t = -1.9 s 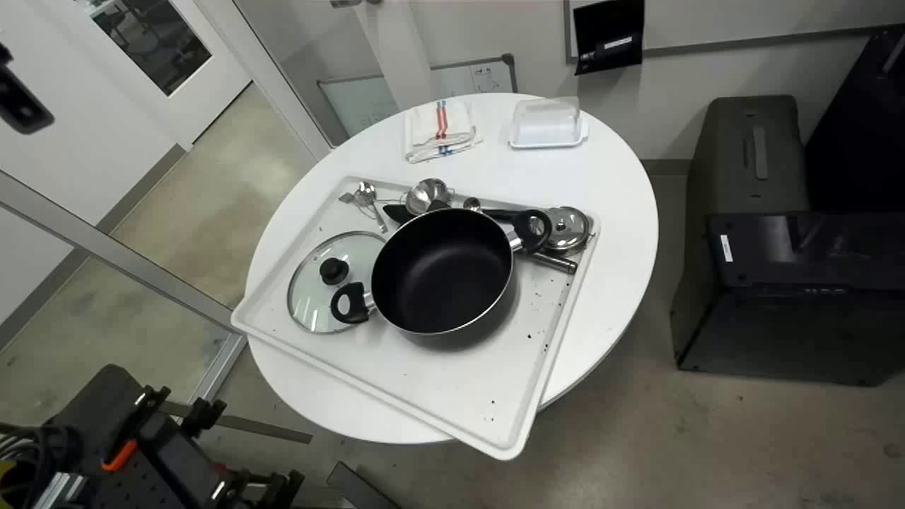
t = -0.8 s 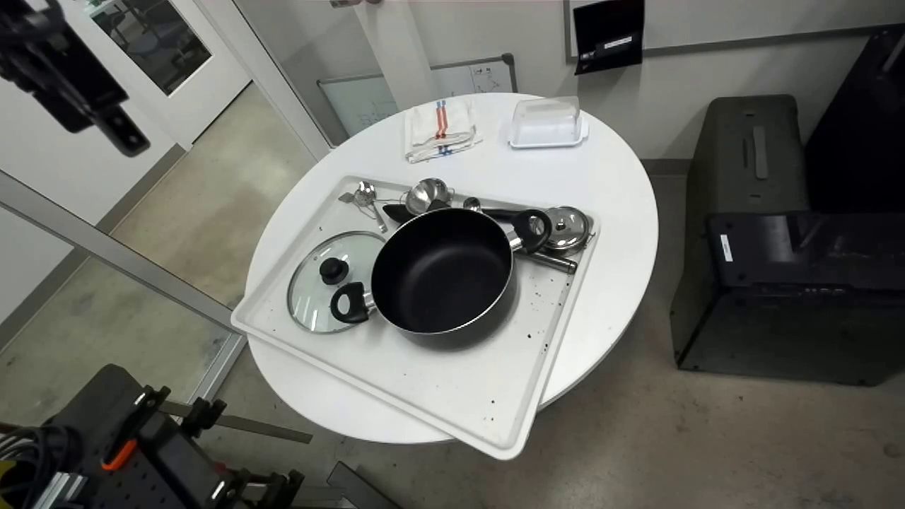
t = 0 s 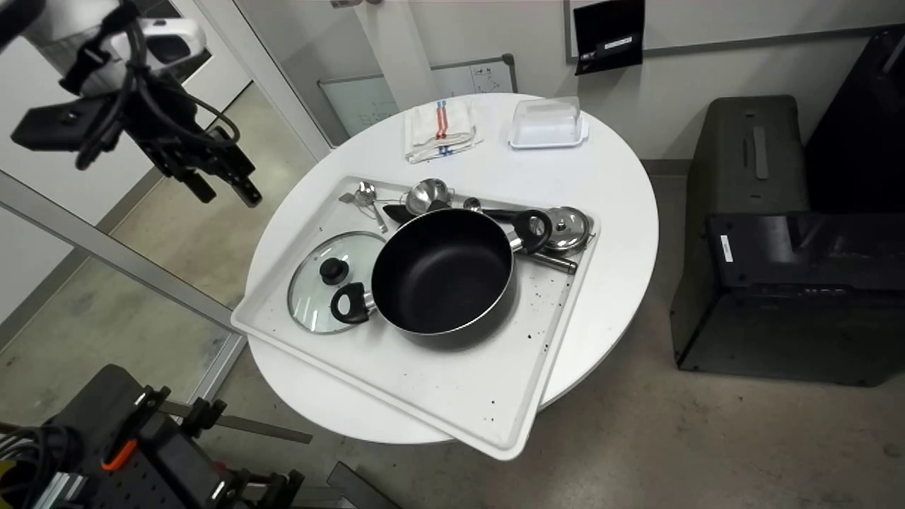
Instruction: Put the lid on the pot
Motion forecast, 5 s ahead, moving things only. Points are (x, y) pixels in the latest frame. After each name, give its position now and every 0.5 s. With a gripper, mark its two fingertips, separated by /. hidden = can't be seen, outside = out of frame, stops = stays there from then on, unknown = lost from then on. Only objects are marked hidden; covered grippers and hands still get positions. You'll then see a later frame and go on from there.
glass lid with black knob: (341, 281) (341, 281) (341, 281) (341, 281) (341, 281) (341, 281) (338, 280) (329, 267) (317, 243) (317, 219) (337, 209)
gripper: (257, 202)/(214, 198) (295, 231)/(257, 231) (323, 248)/(287, 249) (338, 258)/(305, 259) (347, 267)/(314, 267) (346, 269)/(322, 270) (343, 268)/(325, 268) (333, 256)/(316, 256) (317, 231)/(299, 231) (313, 203)/(295, 202) (335, 195)/(318, 191)

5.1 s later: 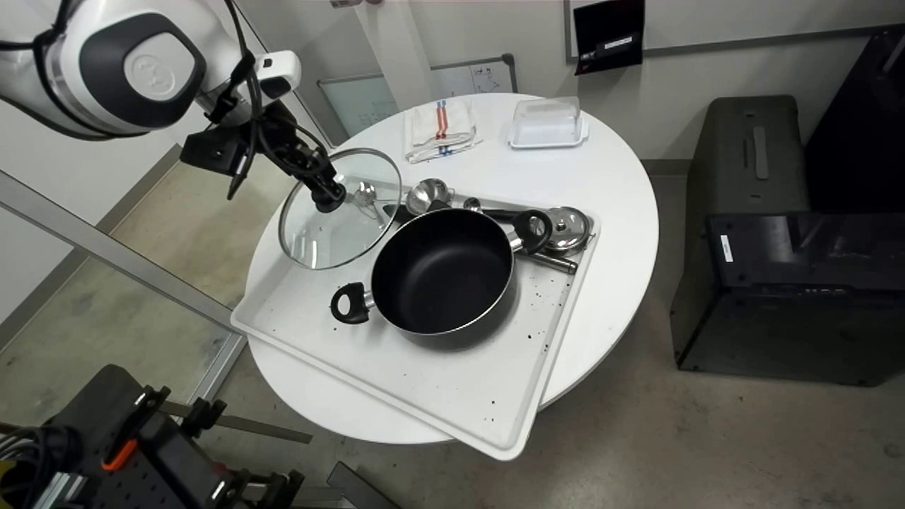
glass lid with black knob: (339, 208) (366, 210) (392, 215) (406, 231) (420, 247) (429, 253) (433, 256) (438, 259) stops
gripper: (339, 196)/(322, 191) (367, 198)/(351, 190) (392, 203)/(377, 192) (404, 219)/(391, 206) (419, 237)/(407, 222) (430, 245)/(418, 229) (439, 249)/(427, 233) (441, 252)/(430, 235) stops

